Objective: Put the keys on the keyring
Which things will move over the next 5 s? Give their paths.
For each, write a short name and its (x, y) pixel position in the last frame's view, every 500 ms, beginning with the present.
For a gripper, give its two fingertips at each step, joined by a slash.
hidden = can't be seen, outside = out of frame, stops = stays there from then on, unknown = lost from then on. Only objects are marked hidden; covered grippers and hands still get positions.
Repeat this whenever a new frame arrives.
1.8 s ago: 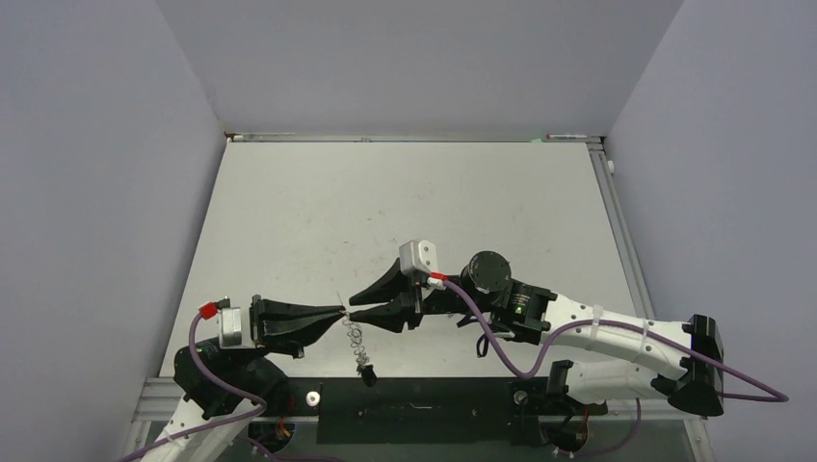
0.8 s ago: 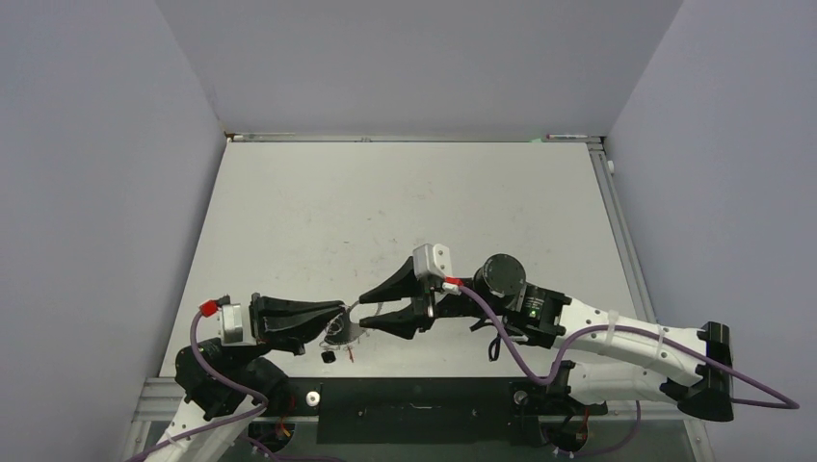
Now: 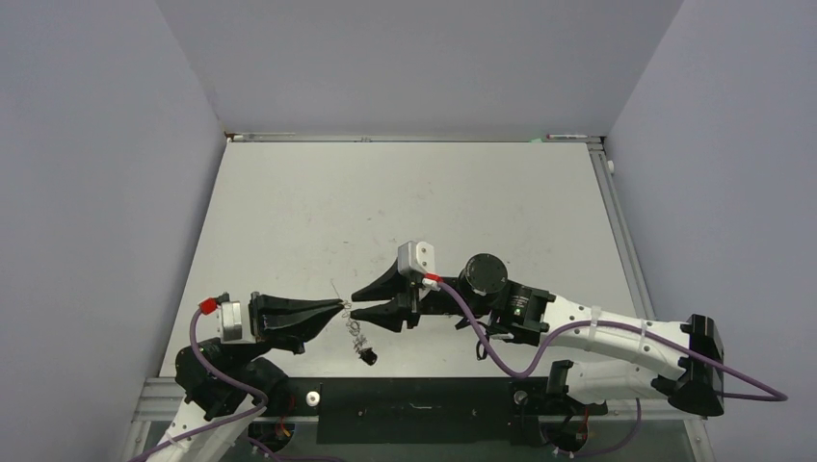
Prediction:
metal keyring plate with rings: (349, 317) (344, 312) (343, 308) (343, 302) (362, 307) (373, 311) (378, 312) (383, 309) (381, 314) (385, 326) (374, 318)
key with black tag: (368, 356) (353, 355) (345, 355) (360, 345) (381, 347) (389, 347) (389, 344) (395, 337) (389, 357) (392, 369) (408, 351)
key with red tag: (364, 354) (350, 350) (355, 343) (356, 342) (377, 347) (386, 346) (386, 339) (389, 332) (371, 337) (386, 369) (396, 344)
robot's left gripper: (341, 299)/(342, 302) (341, 297)/(342, 300) (340, 294)/(341, 297) (338, 290)/(339, 293) (325, 293)/(334, 314) (345, 291)/(351, 311) (364, 294)/(366, 308) (378, 299)/(378, 311) (382, 307)/(382, 313) (385, 309)/(385, 312) (373, 303)/(373, 306)
robot's right gripper: (350, 314)/(351, 298) (347, 311)/(348, 298) (345, 306)/(346, 297) (343, 297)/(344, 292) (349, 297)/(350, 292) (374, 301)/(374, 296) (382, 312)/(381, 307) (383, 315)/(383, 311) (383, 316)/(383, 311) (382, 315)/(381, 289) (402, 301)/(407, 275)

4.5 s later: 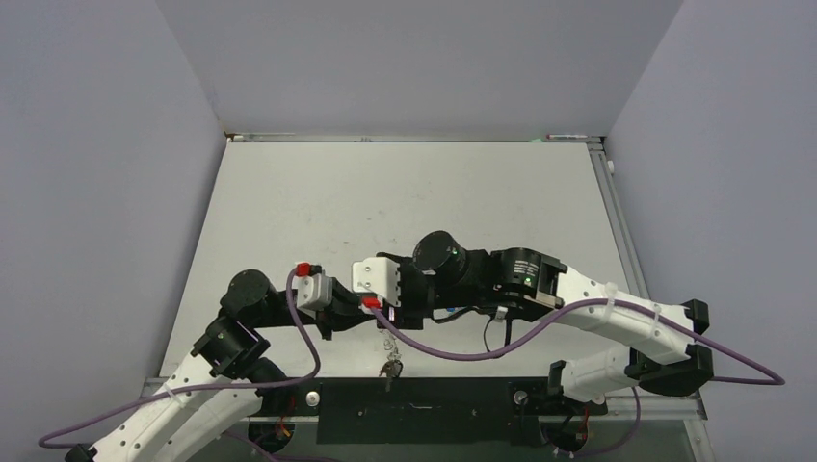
metal keyring plate with rings: (386, 327) (373, 318) (369, 319) (365, 321) (361, 323) (357, 318) (350, 318) (354, 319) (358, 320) stops
key with black tag: (392, 370) (410, 350) (404, 353) (397, 356) (391, 359) (381, 358) (356, 360) (357, 362) (357, 363) (359, 357) (369, 361)
key with red tag: (387, 371) (397, 342) (397, 348) (397, 355) (397, 361) (379, 352) (361, 359) (363, 360) (363, 360) (362, 356) (372, 358)
robot's left gripper: (384, 309)/(385, 312) (372, 303)/(372, 306) (356, 309)/(356, 313) (352, 309)/(353, 313) (350, 310)/(350, 313) (351, 309)/(351, 313) (348, 307)/(349, 311) (348, 298)/(350, 328) (332, 291)/(340, 314) (351, 302)/(354, 319) (362, 307)/(363, 317)
robot's right gripper: (381, 315)/(380, 284) (399, 302)/(403, 278) (367, 314)/(368, 299) (355, 321)/(355, 308) (355, 316)/(355, 304) (354, 316)/(354, 303) (350, 311)/(350, 306) (351, 307)/(351, 302) (356, 313)/(356, 307) (365, 313)/(364, 308) (367, 315)/(366, 310)

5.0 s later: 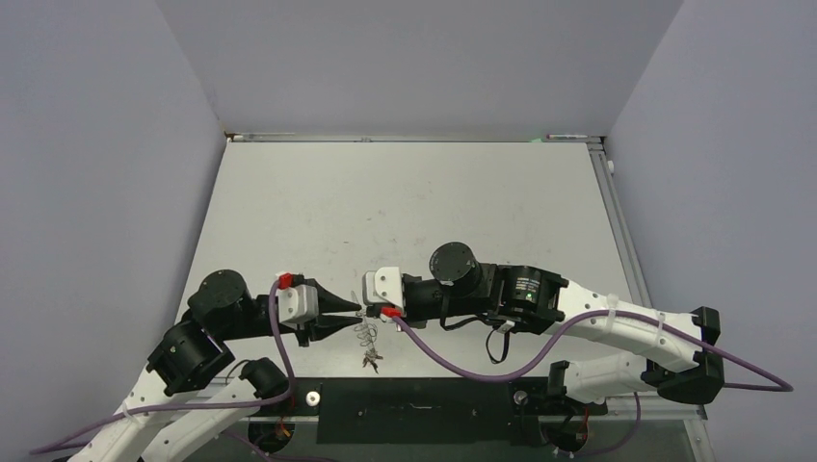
metal keyring plate with rings: (364, 320) (370, 318) (362, 316) (355, 316) (355, 318) (355, 315) (353, 312) (355, 314) (366, 310) (389, 304) (429, 258)
key with black tag: (370, 361) (384, 352) (372, 355) (373, 352) (369, 357) (366, 351) (369, 346) (374, 348) (375, 344) (386, 339) (418, 288)
key with red tag: (373, 359) (383, 350) (372, 353) (371, 350) (372, 355) (371, 351) (370, 345) (371, 346) (370, 345) hidden (394, 324)
robot's left gripper: (362, 307)/(363, 317) (366, 309)/(366, 312) (359, 307)/(359, 310) (353, 303)/(354, 307) (353, 304)/(354, 307) (355, 304)/(355, 307) (355, 303)/(356, 306) (350, 300)/(354, 314) (334, 284)/(349, 325) (327, 270)/(350, 307) (348, 253)/(367, 265)
robot's right gripper: (367, 315)/(366, 310) (368, 314)/(367, 309) (381, 297)/(381, 277) (369, 311)/(367, 294) (361, 313)/(358, 293) (358, 310)/(356, 292) (356, 305)/(355, 299) (354, 306)/(353, 301) (364, 309)/(364, 304) (387, 300)/(388, 296) (433, 235)/(436, 232)

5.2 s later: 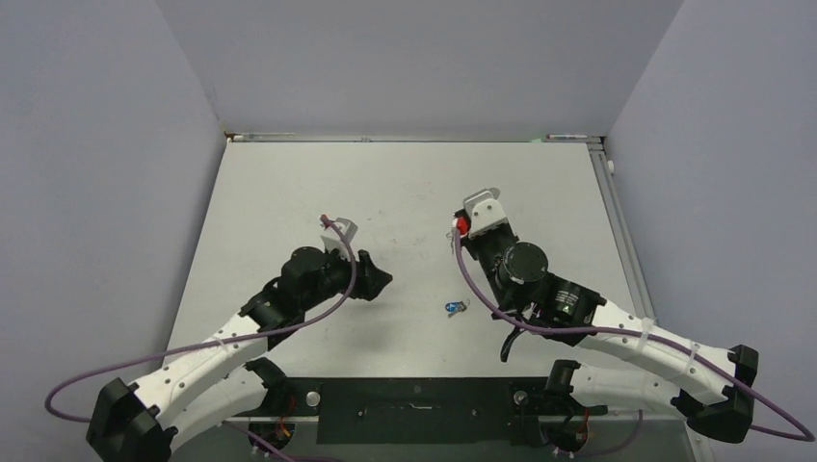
metal keyring plate with rings: (465, 230) (505, 231) (529, 230) (552, 226) (554, 229) (557, 236) (558, 239) (557, 240) (555, 239) (538, 237) (519, 235)
key with black tag: (452, 243) (475, 241) (501, 251) (525, 250) (526, 243) (530, 254) (533, 258) (534, 259) (530, 258) (511, 256) (492, 254)
key with red tag: hidden (483, 274) (506, 267) (530, 252) (530, 253) (539, 277) (545, 283) (545, 282) (541, 281) (521, 271) (499, 260)
key with blue tag: (456, 308) (456, 308) (456, 308) (456, 308) (456, 308) (456, 308) (456, 308) (455, 308) (453, 308) (439, 296) (424, 284)
robot's left gripper: (371, 268)/(391, 275) (436, 266)/(446, 277) (469, 279)/(475, 289) (465, 286)/(471, 294) (467, 290)/(471, 297) (467, 294)/(470, 300) (467, 295)/(470, 300) (468, 299)/(470, 301) (467, 298)/(468, 300) (463, 288)/(464, 290) (436, 271)/(438, 273)
robot's right gripper: (470, 206)/(474, 204) (519, 199)/(524, 197) (558, 201)/(564, 200) (569, 203)/(574, 202) (574, 204)/(579, 203) (572, 205)/(578, 204) (571, 206)/(576, 205) (571, 206)/(576, 205) (569, 207)/(574, 205) (559, 210)/(565, 209) (535, 214)/(540, 212)

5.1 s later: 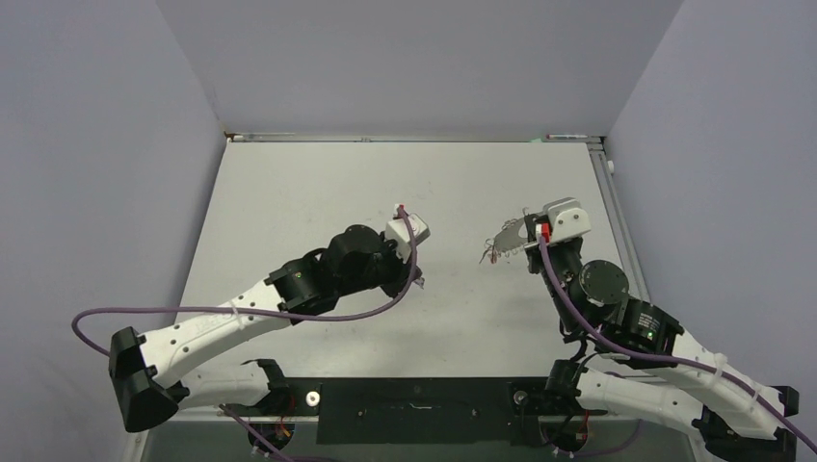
metal keyring plate with rings: (513, 235) (468, 247) (450, 251) (439, 262) (416, 288) (393, 305) (379, 302) (377, 293) (372, 287) (368, 284) (363, 275)
key with black tag: (486, 254) (446, 269) (434, 277) (422, 284) (401, 309) (390, 338) hidden hidden (374, 327) (373, 318) (358, 310)
key with red tag: (493, 257) (454, 277) (444, 286) (430, 285) (408, 311) (395, 338) (392, 339) hidden (375, 329) (374, 316) (361, 309)
key with blue tag: (420, 281) (352, 277) (337, 273) (343, 264) (341, 256) (346, 256) (351, 257) (355, 260) (357, 264) (356, 263) hidden
robot's left gripper: (420, 270)/(421, 272) (349, 270)/(351, 272) (330, 260)/(333, 260) (335, 251)/(337, 251) (333, 244)/(334, 244) (337, 242)/(338, 242) (342, 245)/(343, 245) (346, 247)/(347, 247) stops
robot's right gripper: (524, 216)/(528, 214) (475, 228)/(479, 225) (452, 231)/(456, 228) (450, 241)/(454, 238) (422, 270)/(424, 266) (395, 304)/(396, 299) (375, 304)/(376, 300) (371, 292)/(371, 288) (368, 280)/(368, 276) (362, 274)/(363, 270) (354, 267)/(355, 263)

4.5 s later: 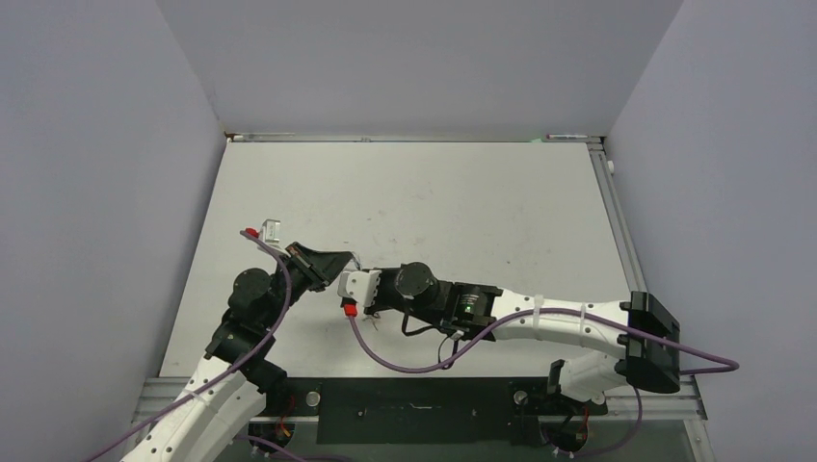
metal keyring plate with rings: (368, 283) (363, 274) (361, 274) (360, 272) (360, 272) (360, 272) (362, 271) stops
key with black tag: (373, 318) (357, 309) stops
robot's right gripper: (362, 274)/(363, 270) (354, 267)/(355, 263) (356, 266)/(357, 262) (356, 261)/(357, 257) (355, 262)/(356, 258) (356, 261)/(358, 257) (357, 261)/(358, 257) (355, 264)/(356, 260) (357, 259)/(358, 255) stops

